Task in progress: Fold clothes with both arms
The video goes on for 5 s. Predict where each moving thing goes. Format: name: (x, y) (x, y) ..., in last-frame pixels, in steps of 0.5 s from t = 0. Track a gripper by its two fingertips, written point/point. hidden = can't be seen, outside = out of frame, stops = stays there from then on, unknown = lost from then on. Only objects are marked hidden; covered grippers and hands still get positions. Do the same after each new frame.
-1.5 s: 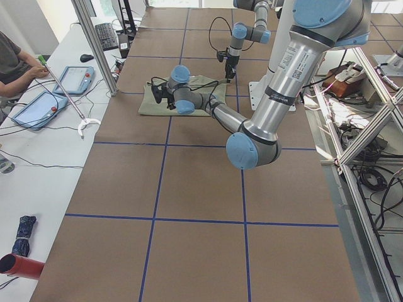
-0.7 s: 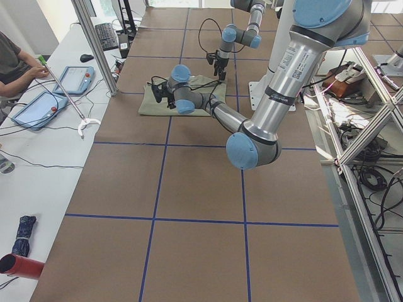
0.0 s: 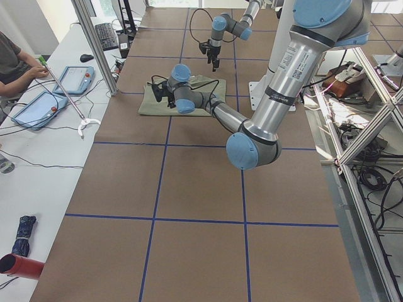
robot's right gripper: (214, 72)/(209, 64) (210, 65)/(205, 58) (198, 77)/(194, 69) (194, 83)/(191, 74) (195, 84)/(192, 75) (196, 82)/(193, 73) (195, 67)/(191, 59) (196, 69)/(196, 61) (207, 76)/(212, 70) (216, 82)/(222, 77) (215, 84)/(221, 80)

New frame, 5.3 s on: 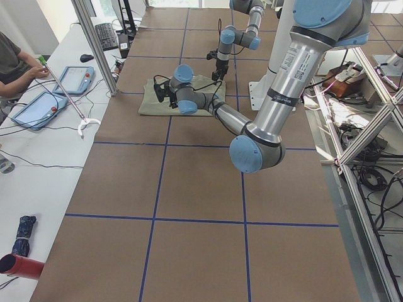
olive green shirt: (183, 97) (183, 97) (184, 96) (185, 96) (189, 94) (191, 94) (193, 93) (195, 93) stops
robot's left gripper: (170, 106)/(166, 95) (170, 106)/(166, 95) (171, 106)/(167, 95) (186, 103)/(182, 93) (216, 109)/(210, 100) (232, 113)/(226, 105) (236, 112)/(231, 107) (234, 109)/(234, 109) (239, 98)/(238, 98) (243, 82)/(243, 82) (216, 77)/(216, 76)
robot's right gripper: (215, 85)/(221, 81) (217, 84)/(219, 83) (218, 83)/(218, 83) (220, 79)/(220, 79) (224, 77)/(225, 77) (225, 77)/(226, 77) (225, 77)/(226, 77) (226, 77)/(226, 77) (231, 76)/(231, 75) (232, 67)/(232, 67) (211, 62)/(212, 62)

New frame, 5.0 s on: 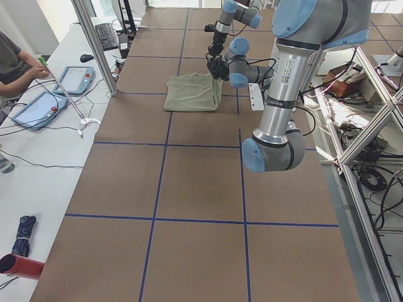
olive green shirt: (195, 91) (189, 92) (186, 92) stops
robot's left gripper: (216, 77)/(216, 76) (186, 88)/(186, 88) (178, 93)/(178, 93) (165, 102)/(165, 101) (156, 107)/(155, 100) (160, 103)/(159, 95) (161, 103)/(159, 95) (161, 103)/(159, 95) (162, 105)/(160, 97) (163, 117)/(162, 109) (158, 142)/(161, 134)
robot's right gripper: (211, 62)/(212, 62) (189, 65)/(190, 65) (178, 72)/(179, 71) (169, 74)/(173, 72) (161, 67)/(168, 63) (172, 77)/(175, 74) (184, 85)/(184, 85) (173, 82)/(173, 82) (159, 69)/(159, 69) (161, 55)/(161, 55) (166, 33)/(166, 33)

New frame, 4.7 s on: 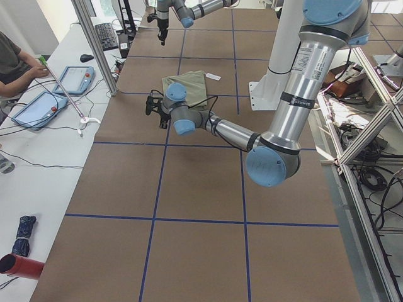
robot's left gripper: (161, 127)/(162, 119) (158, 153)/(162, 145) (157, 170)/(162, 160) (153, 193)/(160, 179) (153, 203)/(163, 183) (149, 197)/(160, 178) (147, 194)/(158, 175) (152, 201)/(163, 181) (156, 209)/(164, 188) (156, 208)/(163, 187) (155, 202)/(163, 181)
robot's right gripper: (164, 45)/(164, 45) (170, 26)/(170, 26) (182, 18)/(182, 16) (189, 16)/(189, 11) (190, 21)/(190, 15) (190, 21)/(190, 16) (190, 21)/(190, 16) (192, 19)/(191, 14) (192, 19)/(192, 14) (191, 18)/(192, 13) (192, 15)/(193, 10)

